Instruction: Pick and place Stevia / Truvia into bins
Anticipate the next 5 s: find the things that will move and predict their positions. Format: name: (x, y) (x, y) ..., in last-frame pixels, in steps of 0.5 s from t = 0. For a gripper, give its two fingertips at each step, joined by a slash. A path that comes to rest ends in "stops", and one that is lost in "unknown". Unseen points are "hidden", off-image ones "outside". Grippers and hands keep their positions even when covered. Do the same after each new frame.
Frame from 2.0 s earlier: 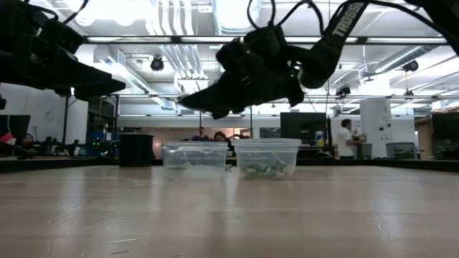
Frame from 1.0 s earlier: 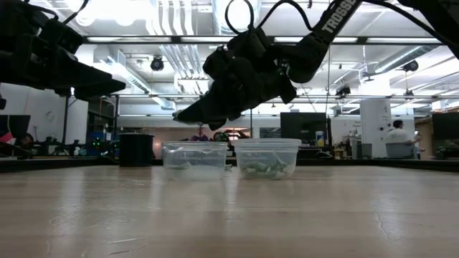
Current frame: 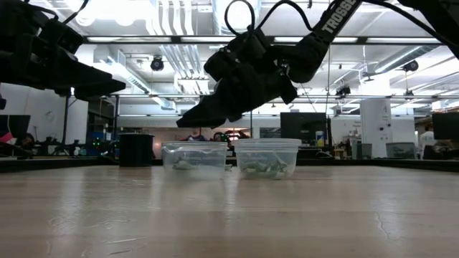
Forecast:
robot's right gripper: (184, 117)/(178, 124) (202, 128)/(196, 134) (219, 131)/(214, 134) (229, 136)/(226, 136) (232, 147)/(229, 146) (226, 152)/(224, 152) (228, 150)/(224, 151) (231, 151)/(227, 151) (228, 145)/(225, 145) (230, 164)/(227, 163) (226, 155)/(225, 157)

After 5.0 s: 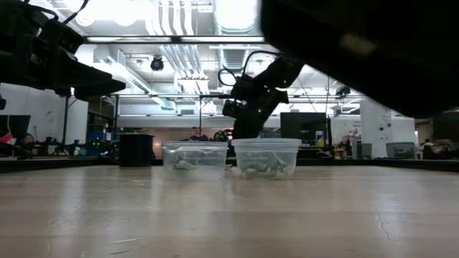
robot's right gripper: (226, 155)/(225, 157) (226, 151)/(236, 155) (230, 157)/(240, 160) (228, 148)/(236, 152) (226, 155)/(233, 158) (228, 155)/(233, 157) (225, 154)/(233, 157) (224, 150)/(229, 152) (232, 152)/(237, 155) (240, 143)/(245, 146) (252, 151)/(257, 152)

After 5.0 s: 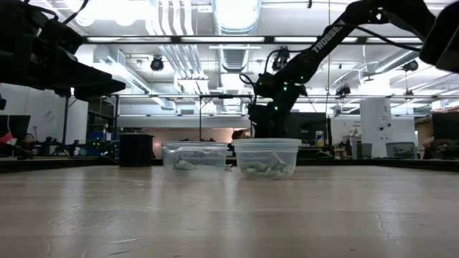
green and white sweetener packet: hidden hidden hidden (242, 118) (233, 94) (210, 89) (195, 98) (192, 103) (193, 154) (194, 167) (194, 167)
robot's right gripper: (252, 151)/(257, 152) (252, 165)/(258, 166) (262, 169)/(262, 169) (242, 137)/(242, 137) (230, 86)/(230, 86) (205, 88)/(205, 88) (194, 91)/(194, 91) (190, 104)/(190, 104) (190, 103)/(188, 108) (192, 96)/(185, 114) (192, 91)/(184, 117)

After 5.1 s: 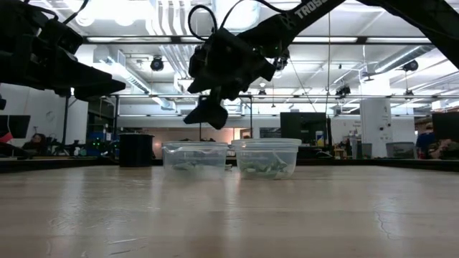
robot's left gripper: (123, 88)/(113, 83) (123, 88)/(113, 83) (123, 88)/(113, 83) (123, 86)/(113, 80) (124, 84)/(114, 78) (124, 82)/(114, 75) (124, 83)/(115, 73) (124, 89)/(118, 75) (133, 80)/(130, 66) (150, 70)/(151, 57) (189, 83)/(195, 72)
robot's right gripper: (190, 91)/(186, 120) (196, 109)/(188, 135) (277, 50)/(255, 77) (341, 41)/(310, 58) (362, 34)/(332, 50) (370, 34)/(341, 50) (376, 50)/(351, 64) (377, 63)/(354, 74) (376, 76)/(353, 83) stops

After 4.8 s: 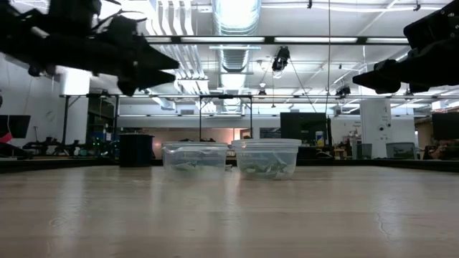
green and white sweetener packet: (226, 168) (226, 168) (226, 168) (226, 168) (226, 168) (224, 168) hidden hidden hidden hidden (206, 110)
robot's left gripper: (174, 71)/(178, 61) (204, 103)/(213, 94) (213, 123)/(224, 118) (218, 143)/(230, 140) (211, 149)/(223, 147) (216, 162)/(228, 162) (216, 164)/(224, 164) (222, 163)/(222, 163) (230, 149)/(230, 149) (235, 120)/(236, 119) (216, 98)/(215, 98)

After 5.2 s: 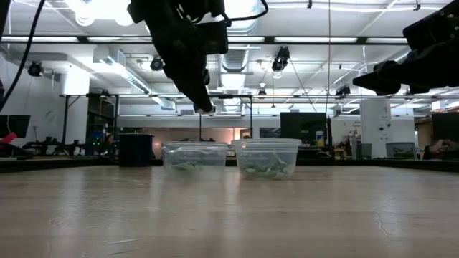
green and white sweetener packet: (206, 110) (207, 111) (207, 113) (218, 108) (214, 111) (187, 127) (184, 130) stops
robot's left gripper: (211, 101)/(211, 101) (211, 103)/(211, 103) (211, 106)/(211, 106) (218, 102)/(218, 102) (223, 99)/(223, 99) (193, 123)/(193, 123) stops

